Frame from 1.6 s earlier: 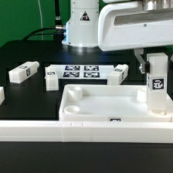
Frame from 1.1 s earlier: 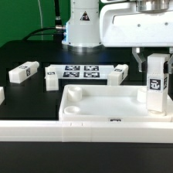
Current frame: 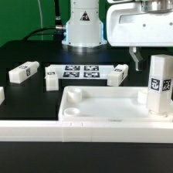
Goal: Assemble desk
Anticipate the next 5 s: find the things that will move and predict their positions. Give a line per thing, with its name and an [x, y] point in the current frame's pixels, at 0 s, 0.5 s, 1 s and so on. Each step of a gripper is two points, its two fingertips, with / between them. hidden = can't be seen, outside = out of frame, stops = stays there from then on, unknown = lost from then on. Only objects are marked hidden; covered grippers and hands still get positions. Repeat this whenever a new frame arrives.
white tagged desk leg: [161, 85] [161, 85] [161, 85] [161, 85] [161, 86] [160, 86] [159, 86] stops
gripper: [145, 71]/outside [146, 72]/outside [147, 73]/outside [150, 75]/outside [155, 74]/[169, 71] [152, 73]/[168, 72] [152, 73]/[168, 74] [153, 72]/[167, 74] [144, 72]/outside [143, 73]/outside [145, 74]/outside

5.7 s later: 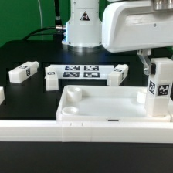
gripper: [154, 73]/[169, 71] [152, 72]/[169, 72] [152, 71]/[168, 73] [157, 71]/[169, 73] [148, 70]/outside [146, 72]/outside [145, 75]/outside [148, 75]/outside [154, 74]/[169, 72] [152, 73]/[169, 73] [152, 72]/[167, 74]

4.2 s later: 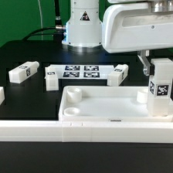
white tagged desk leg: [161, 88] [160, 88] [159, 88] [159, 88] [159, 88] [159, 88] [159, 88] [159, 88] [159, 88] [157, 88] [146, 88]
white desk top: [116, 105] [116, 105] [116, 105] [115, 105] [115, 105] [115, 105] [115, 105] [115, 105] [115, 105] [113, 104] [104, 101]
gripper: [153, 74]/[169, 73] [151, 73]/[168, 74] [153, 72]/[167, 74] [150, 72]/[171, 75] [146, 72]/outside [144, 74]/outside [144, 75]/outside [153, 74]/[166, 72] [152, 74]/[167, 72] [151, 73]/[168, 74] [139, 73]/[155, 75]

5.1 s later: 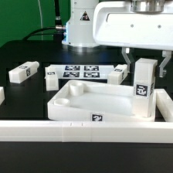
gripper: [137, 73]/[155, 75] [130, 53]/[166, 54] [112, 41]/[146, 41] [111, 41]/[146, 42] [97, 49]/[127, 49] [95, 52]/[123, 53] [96, 60]/[122, 61] [94, 61]/[120, 63] [96, 58]/[122, 60] [99, 62]/[124, 64] [99, 63]/[125, 65]

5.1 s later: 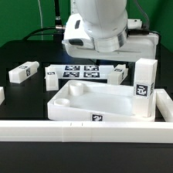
white tagged desk leg: [118, 75] [118, 75] [118, 75] [118, 75] [116, 75] [112, 72] [108, 64] [104, 58] [100, 54] [96, 51] [89, 50]
gripper: [101, 65]/[126, 66] [102, 66]/[126, 67] [101, 69]/[125, 71] [101, 73]/[124, 75] [103, 76]/[124, 78] [107, 76]/[118, 77] [101, 58]/[113, 59] [101, 63]/[113, 63] [93, 46]/[107, 45] [92, 50]/[105, 49] [81, 38]/[96, 37]

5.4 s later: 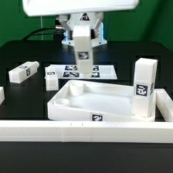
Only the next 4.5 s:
white tagged desk leg: [83, 51] [69, 57] [54, 59] [48, 58] [51, 56] [53, 62] [54, 68] [58, 71] [59, 72] [60, 73]
gripper: [76, 40]/[91, 39] [61, 45]/[76, 44] [46, 43]/[62, 44] [40, 41]/[56, 42] [43, 40]/[59, 40] [47, 51]/[64, 51] [47, 53]/[64, 53] [49, 54]/[65, 55] [52, 56]/[68, 57] [53, 56]/[69, 57]

